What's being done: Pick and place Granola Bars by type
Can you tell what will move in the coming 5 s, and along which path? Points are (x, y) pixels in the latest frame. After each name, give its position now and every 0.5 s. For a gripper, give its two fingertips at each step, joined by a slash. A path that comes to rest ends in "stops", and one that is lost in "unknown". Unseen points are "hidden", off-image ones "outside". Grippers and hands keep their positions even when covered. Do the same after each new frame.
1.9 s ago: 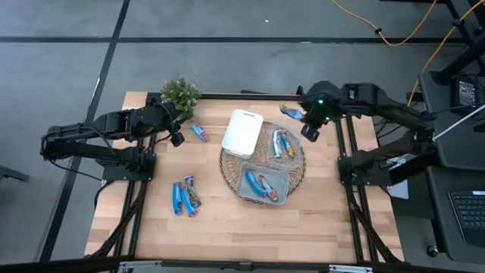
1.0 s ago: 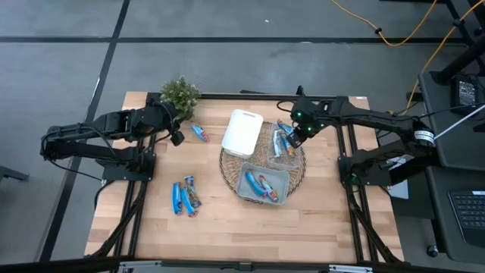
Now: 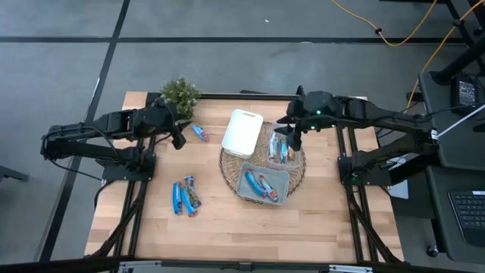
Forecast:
blue and red granola bar: (200, 133) (200, 133) (200, 133) (200, 133) hidden hidden hidden (215, 112) (219, 121) (229, 146) (240, 171)
robot's left gripper: (188, 117)/(191, 122) (195, 107)/(199, 117) (203, 109)/(204, 121) (203, 121)/(200, 132) (203, 126)/(199, 137) (202, 132)/(200, 139) (203, 132)/(203, 132) (214, 110)/(214, 110) (215, 112)/(215, 112) (233, 125)/(233, 126) (258, 153)/(258, 154)
robot's right gripper: (274, 130)/(277, 122) (274, 124)/(276, 115) (274, 117)/(277, 108) (276, 114)/(279, 105) (276, 114)/(279, 104) (276, 114)/(279, 105) (276, 114)/(279, 105) (277, 115)/(279, 105) (277, 115)/(280, 106) (280, 119)/(282, 110) (284, 124)/(286, 115)

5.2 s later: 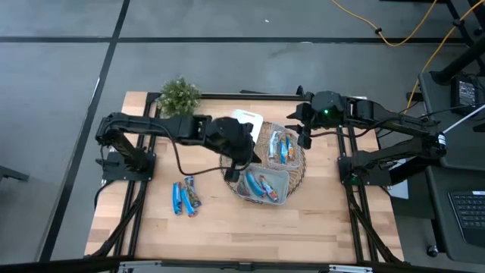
brown and dark blue granola bar: (192, 191) (192, 191) (192, 191) (192, 191) (192, 191) (192, 191) (193, 191) (198, 190) (206, 184) (216, 165) (226, 119)
robot's left gripper: (260, 162)/(260, 162) (240, 145)/(240, 145) (194, 169)/(194, 175) (193, 177)/(187, 186) (198, 186)/(191, 194) (197, 188)/(190, 196) (197, 189)/(190, 197) (200, 186)/(196, 193) (201, 189)/(201, 190) (215, 167)/(215, 167) (219, 121)/(219, 121)

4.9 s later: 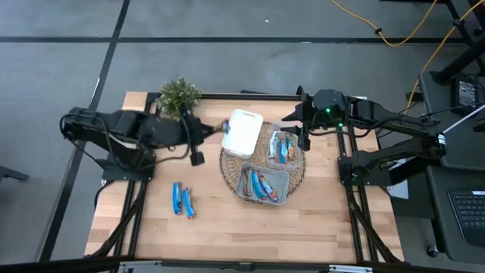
brown and dark blue granola bar: (220, 127) (252, 86) (250, 115) hidden (241, 131) stops
robot's left gripper: (217, 128)/(217, 129) (250, 89)/(250, 89) (256, 113)/(256, 113) (254, 121)/(254, 123) (244, 113)/(246, 122) (206, 140)/(204, 151) (191, 171)/(186, 181) (185, 195)/(178, 202) (192, 197)/(184, 206) (193, 199)/(184, 208) (191, 203)/(186, 209)

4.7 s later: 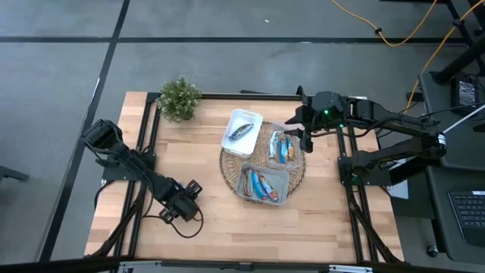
blue and red granola bar: hidden hidden (200, 193) (221, 159) (251, 156) (262, 173) (266, 179) (273, 184) stops
robot's left gripper: (193, 201)/(185, 210) (189, 205)/(187, 207) (196, 185)/(196, 185) (221, 156)/(221, 156) (255, 151)/(255, 152) (260, 181)/(260, 181) (262, 179)/(262, 182) (244, 174)/(242, 182) (198, 169)/(194, 177) (177, 190)/(177, 199) (171, 195)/(177, 200)

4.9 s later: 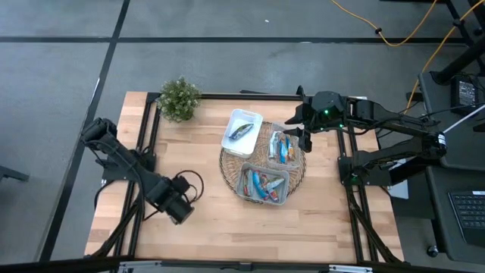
blue granola bar with dark blue ends: hidden hidden hidden hidden (208, 166) (223, 121) (232, 102) (237, 119) (243, 136) (245, 143) (245, 143)
robot's left gripper: (168, 199)/(172, 205) (168, 195)/(177, 198) (168, 197)/(177, 199) (181, 199)/(182, 200) (213, 166)/(214, 166) (222, 124)/(222, 125) (240, 96)/(240, 96) (244, 118)/(244, 118) (241, 124)/(242, 127) (238, 124)/(240, 132) (185, 121)/(188, 132)
robot's right gripper: (284, 132)/(285, 124) (284, 134)/(285, 125) (284, 134)/(285, 126) (284, 134)/(285, 126) (284, 135)/(284, 126) (284, 135)/(284, 127) (284, 135)/(285, 127) (284, 135)/(284, 127) (284, 136)/(284, 127) (294, 148)/(292, 138) (324, 144)/(324, 135)

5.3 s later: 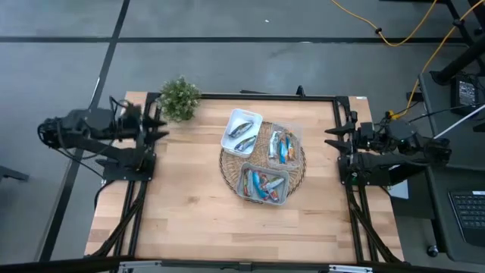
robot's left gripper: (169, 125)/(170, 133) (192, 161)/(189, 168) (196, 142)/(196, 150) (194, 138)/(196, 147) stops
robot's right gripper: (324, 141)/(324, 132) (322, 145)/(322, 137) (322, 147)/(322, 138) (319, 150)/(319, 141) (304, 164)/(302, 155) (305, 160)/(304, 151) stops

